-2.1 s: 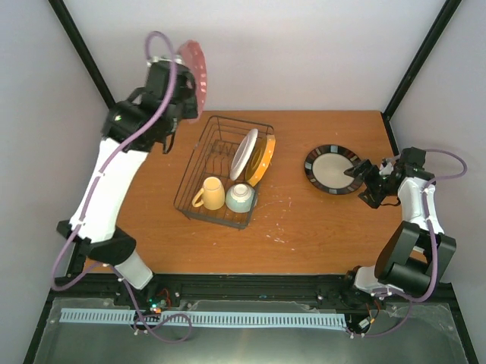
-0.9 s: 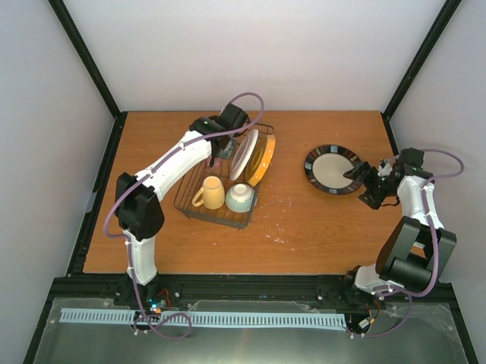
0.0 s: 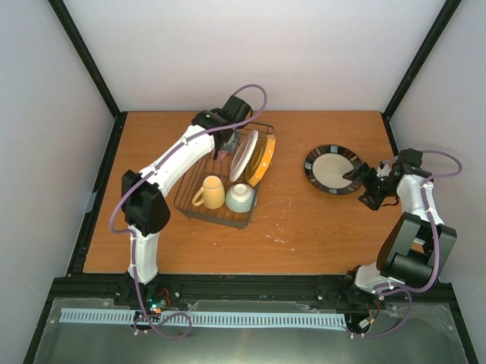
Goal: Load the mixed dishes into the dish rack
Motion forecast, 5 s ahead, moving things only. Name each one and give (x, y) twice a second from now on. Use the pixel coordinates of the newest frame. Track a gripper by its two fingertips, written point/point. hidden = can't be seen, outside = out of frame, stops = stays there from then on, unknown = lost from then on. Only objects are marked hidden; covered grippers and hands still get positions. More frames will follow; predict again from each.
pink dotted plate: (231, 136) (232, 142) (233, 142) (232, 143) (232, 143) (230, 143) (227, 141) (223, 136) (213, 135) (219, 127) (224, 138)
robot's left gripper: (218, 136)/(222, 138) (220, 141)/(224, 143) (219, 141)/(224, 143) (219, 143)/(223, 145) (218, 144)/(222, 145) (217, 144)/(222, 145) (212, 144)/(217, 145) (204, 136)/(209, 138) (197, 136)/(202, 138) (206, 128)/(211, 130) (209, 139)/(214, 141)

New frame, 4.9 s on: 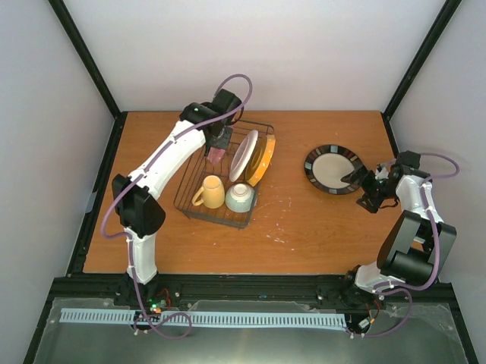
pink dotted plate: (224, 136) (223, 143) (224, 143) (226, 143) (228, 136) (228, 138) (229, 141) (229, 147) stops
robot's left gripper: (209, 137)/(214, 139) (209, 144)/(214, 146) (212, 143)/(217, 144) (213, 143)/(217, 145) (214, 134)/(219, 135) (214, 138)/(218, 140) (215, 141)/(220, 142) (218, 146)/(223, 148) (220, 148)/(224, 150) (219, 156)/(224, 157) (214, 153)/(231, 157)

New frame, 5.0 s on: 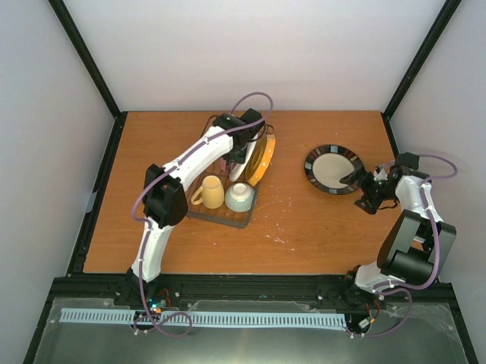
cream plate with dark striped rim: (335, 169) (335, 169) (335, 169) (335, 169) (334, 168) (328, 164) (331, 155) (332, 143) (333, 140) (334, 140) (325, 135)
robot's left gripper: (213, 152)/(232, 157) (204, 133)/(233, 137) (181, 125)/(212, 121) (183, 131)/(213, 126) (179, 129)/(209, 123) (175, 128)/(205, 123) (214, 115)/(238, 112) (254, 123)/(269, 119) (277, 138)/(287, 132) (308, 140)/(312, 134) (318, 144)/(318, 143)
robot's right gripper: (341, 181)/(355, 203) (342, 182)/(357, 204) (365, 192)/(377, 213) (356, 191)/(362, 210) (344, 181)/(348, 198) (333, 184)/(334, 185) (335, 185)/(335, 186) (341, 163)/(341, 164) stops

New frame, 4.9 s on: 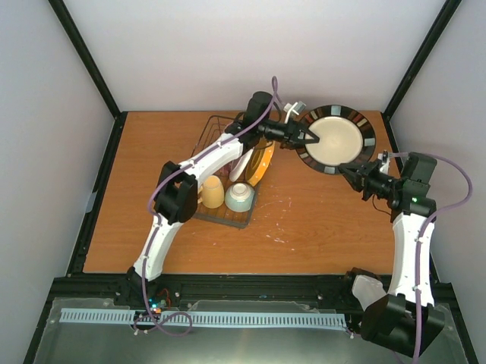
cream plate with dark striped rim: (335, 140) (265, 105) (195, 86) (199, 128) (203, 144) (208, 141) (212, 147) (215, 147) (218, 146) (222, 146) (224, 147)
robot's left gripper: (318, 145)/(319, 142) (300, 134)/(302, 133) (173, 90)/(176, 90) (188, 139)/(191, 140) (192, 136)/(195, 137) (199, 134)/(202, 135) (203, 143)/(205, 144) (198, 139)/(214, 144) (182, 99)/(214, 103) (135, 119)/(165, 107) (137, 117)/(164, 103)
robot's right gripper: (340, 165)/(340, 166) (337, 154)/(341, 173) (338, 175)/(352, 198) (337, 176)/(352, 198) (337, 175)/(352, 197) (337, 176)/(351, 198) (336, 177)/(350, 199) (336, 176)/(350, 198) (339, 167)/(354, 189) (348, 146)/(365, 167) (351, 128)/(367, 148)

